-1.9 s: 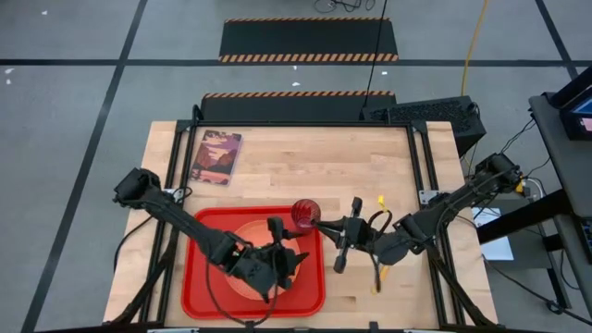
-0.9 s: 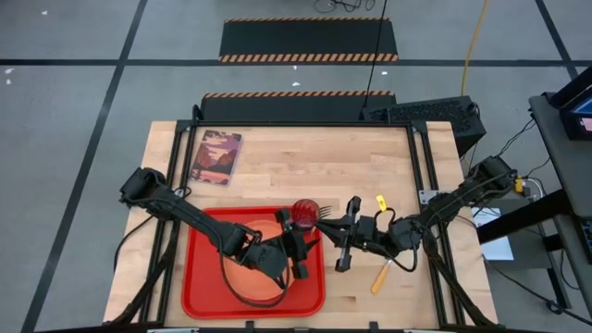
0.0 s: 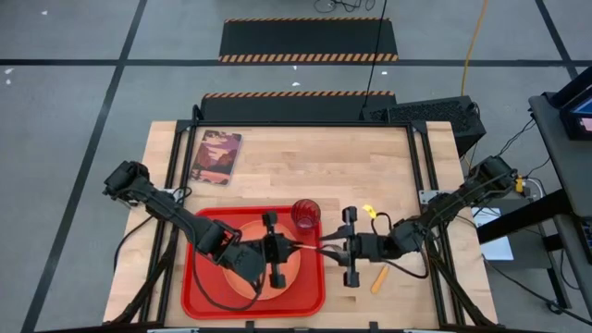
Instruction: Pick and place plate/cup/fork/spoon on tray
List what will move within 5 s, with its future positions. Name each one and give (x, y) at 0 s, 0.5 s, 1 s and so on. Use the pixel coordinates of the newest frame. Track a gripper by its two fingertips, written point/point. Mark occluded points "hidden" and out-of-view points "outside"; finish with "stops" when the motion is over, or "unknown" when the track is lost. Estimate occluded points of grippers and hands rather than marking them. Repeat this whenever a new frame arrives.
fork with orange handle: (314, 248) (317, 250) (320, 251) (321, 244) (319, 232) (310, 222) (298, 221) (292, 223) (285, 226) (264, 234) (236, 247)
robot's left gripper: (304, 244)/(304, 244) (310, 252)/(310, 252) (315, 249)/(315, 249) (313, 247)/(313, 252) (294, 234)/(296, 247) (289, 228)/(293, 242) (295, 216)/(301, 228) (297, 219)/(300, 227) (297, 224)/(297, 225) (261, 229)/(261, 229) (229, 243)/(230, 244)
robot's right gripper: (314, 247)/(314, 238) (314, 253)/(314, 243) (313, 251)/(313, 248) (312, 242)/(312, 241) (315, 231)/(315, 231) (304, 219)/(304, 219) (291, 222)/(291, 222) (287, 224)/(287, 224) (287, 225)/(288, 222) (295, 231)/(297, 223) (311, 244)/(312, 235)

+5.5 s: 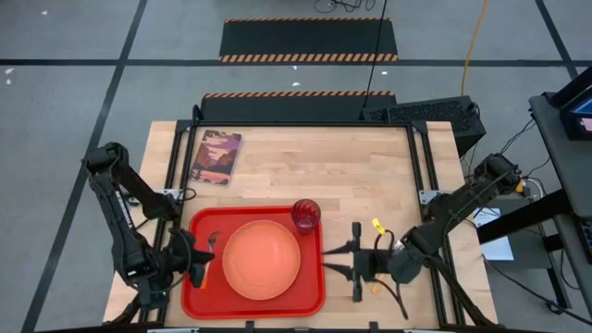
fork with orange handle: (208, 260) (213, 265) (219, 263) (224, 263) (226, 265) stops
robot's left gripper: (214, 256)/(215, 256) (217, 265)/(217, 265) (224, 255)/(224, 255) (224, 259)/(225, 259) (222, 258)/(223, 259) (212, 272)/(213, 273) (217, 282)/(217, 283) (218, 291)/(218, 293) (222, 294)/(222, 296) (226, 293)/(226, 295) (231, 287)/(231, 289)
robot's right gripper: (320, 263)/(321, 254) (330, 277)/(330, 268) (338, 289)/(337, 280) (339, 289)/(337, 280) (341, 292)/(339, 283) (342, 293)/(340, 284) (340, 291)/(338, 282) (340, 291)/(338, 282) (340, 291)/(338, 282) (340, 291)/(338, 282) (340, 268)/(341, 259)

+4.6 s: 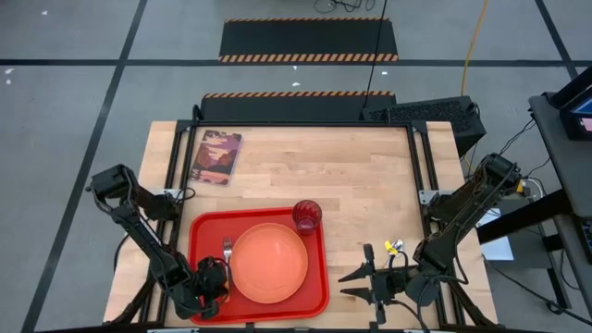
robot's left gripper: (227, 293)/(227, 294) (235, 280)/(235, 282) (256, 263)/(256, 265) (257, 262)/(257, 264) (261, 254)/(261, 256) (263, 249)/(263, 251) stops
robot's right gripper: (340, 291)/(338, 282) (341, 266)/(342, 258) (377, 270)/(381, 266) (389, 263)/(394, 260) (387, 263)/(393, 262) (387, 260)/(393, 259) (387, 258)/(391, 258) (386, 256)/(388, 255) (385, 257)/(392, 255) (385, 261)/(392, 259) (386, 258)/(387, 257)

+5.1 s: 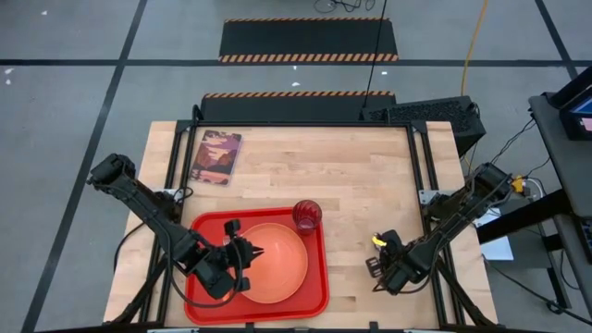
spoon with orange handle: (383, 260) (364, 247) (345, 244) (334, 240) (323, 237) (320, 236) (317, 237) (315, 249) (314, 253) (314, 257) (314, 259)
robot's left gripper: (264, 249)/(264, 251) (276, 245)/(276, 248) (301, 259)/(302, 274) (311, 251)/(315, 267) (314, 245)/(319, 260) (317, 239)/(322, 254) (322, 244)/(322, 246) (320, 255)/(321, 257) (320, 263)/(320, 265) stops
robot's right gripper: (383, 254)/(385, 254) (359, 243)/(360, 243) (343, 243)/(343, 242) (330, 240)/(331, 239) (321, 234)/(321, 233) (316, 230)/(316, 229) (315, 231)/(316, 229) (318, 244)/(319, 240) (313, 266)/(314, 252) (315, 266)/(315, 257) (313, 266)/(313, 251)

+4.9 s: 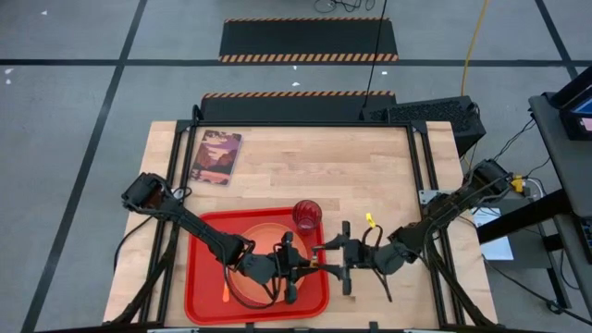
spoon with orange handle: (314, 260) (315, 256) (318, 251) (321, 241) (323, 237) (322, 237) (319, 237) (310, 244) (283, 261) (237, 276) (214, 274)
robot's left gripper: (319, 267)/(319, 269) (321, 264)/(321, 266) (318, 259)/(320, 272) (304, 237)/(308, 249) (323, 229)/(331, 245) (322, 225)/(328, 233) (324, 228)/(328, 233) (320, 239)/(321, 241) (294, 262)/(295, 264) (234, 281)/(236, 283) (216, 276)/(217, 278)
robot's right gripper: (313, 264)/(313, 249) (311, 259)/(311, 254) (312, 251)/(312, 250) (319, 236)/(319, 235) (318, 236)/(319, 235) (318, 236)/(319, 234) (318, 236)/(319, 235) (314, 246)/(315, 243) (318, 263)/(319, 250) (338, 277)/(337, 262) (339, 278)/(338, 263)

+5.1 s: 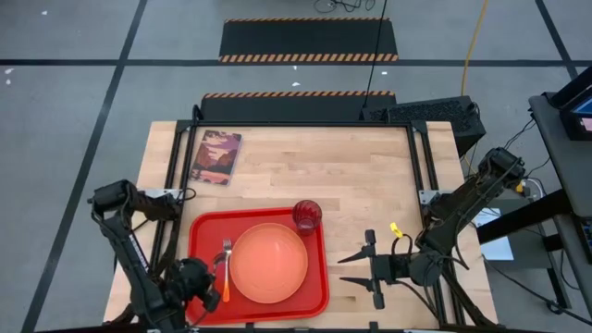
spoon with orange handle: (214, 274) (209, 252) (207, 257) (210, 268) (211, 265) (210, 261) (208, 262) (208, 269) (210, 271) (212, 277) (214, 277)
robot's left gripper: (213, 275)/(214, 276) (199, 239)/(200, 240) (205, 260)/(207, 261) (210, 275)/(211, 275) (208, 266)/(210, 266) (208, 259)/(212, 260) (208, 255)/(212, 256) (210, 262)/(214, 264) (206, 260)/(210, 260) (212, 270)/(216, 271) (216, 277)/(220, 278)

